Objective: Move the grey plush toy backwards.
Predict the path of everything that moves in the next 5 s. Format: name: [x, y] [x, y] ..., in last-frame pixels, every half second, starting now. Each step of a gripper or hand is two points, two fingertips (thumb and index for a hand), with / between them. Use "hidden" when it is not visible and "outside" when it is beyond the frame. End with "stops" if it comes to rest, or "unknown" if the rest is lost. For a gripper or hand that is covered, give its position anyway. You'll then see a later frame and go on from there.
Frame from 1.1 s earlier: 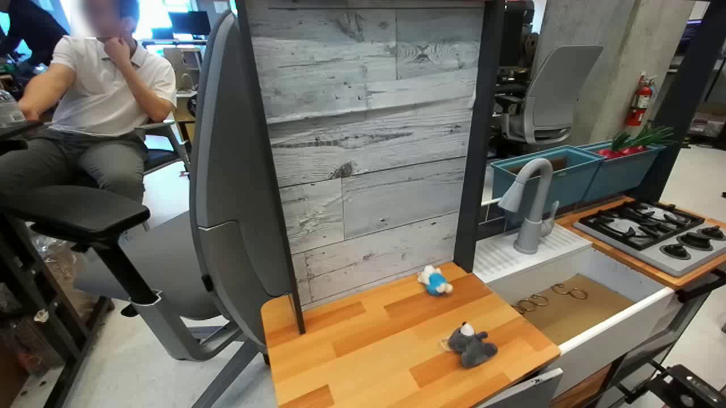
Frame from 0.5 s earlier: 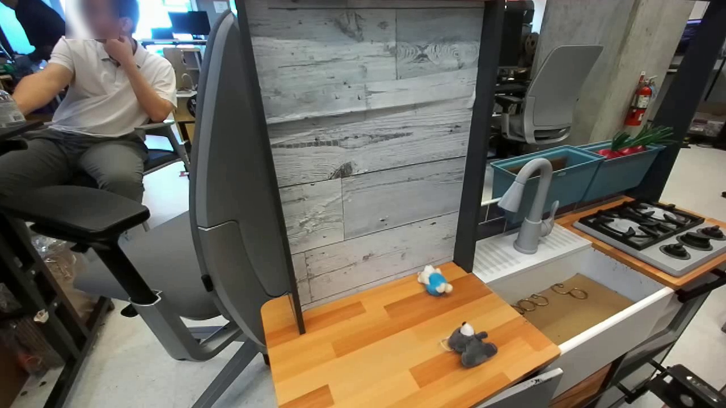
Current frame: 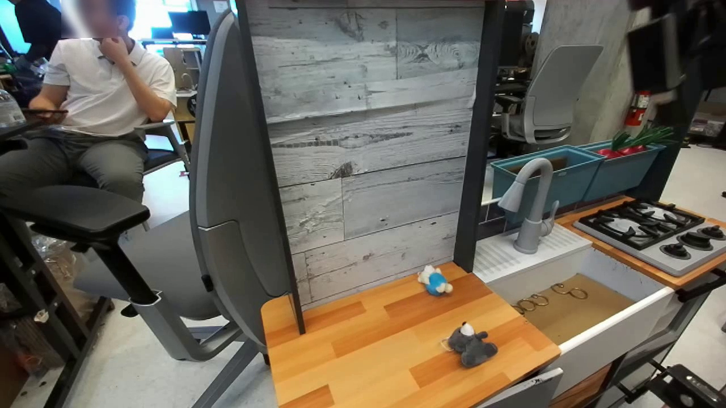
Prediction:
grey plush toy: [471, 346] [471, 346] [471, 346] [471, 346] [471, 346] [471, 345] [472, 340] [460, 338] [439, 333] [420, 328] [413, 326]
hand on the left: [51, 112]/[44, 119] [53, 124]/[47, 134] [51, 121]/[45, 131] [53, 119]/[49, 130] stops
hand on the right: [113, 39]/[98, 40] [103, 27]/[85, 31] [83, 18]/[66, 23] [83, 18]/[64, 23] [83, 18]/[62, 24] [79, 21]/[60, 27] [75, 25]/[58, 29] [78, 26]/[61, 31] [82, 29]/[65, 34] stops
gripper: [712, 91]/[673, 124] [585, 199]/[546, 236] [503, 241]/[478, 284] [460, 265]/[437, 308] [470, 297]/[447, 340] [485, 317]/[466, 362] [471, 324]/[462, 346] [460, 331]/[458, 336] [417, 317]/[415, 323] [404, 312]/[402, 318] [407, 320]/[404, 325]

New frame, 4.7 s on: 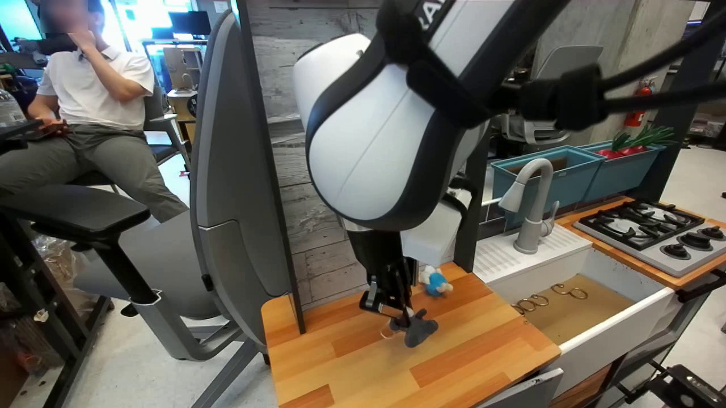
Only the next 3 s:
grey plush toy: [414, 326] [412, 326] [406, 326] [400, 325] stops
gripper: [407, 316]/[404, 321] [405, 319]/[403, 324] [402, 303]/[395, 321] [404, 286]/[388, 328] [400, 278]/[377, 319] [390, 278]/[357, 315] [432, 305]/[395, 337]

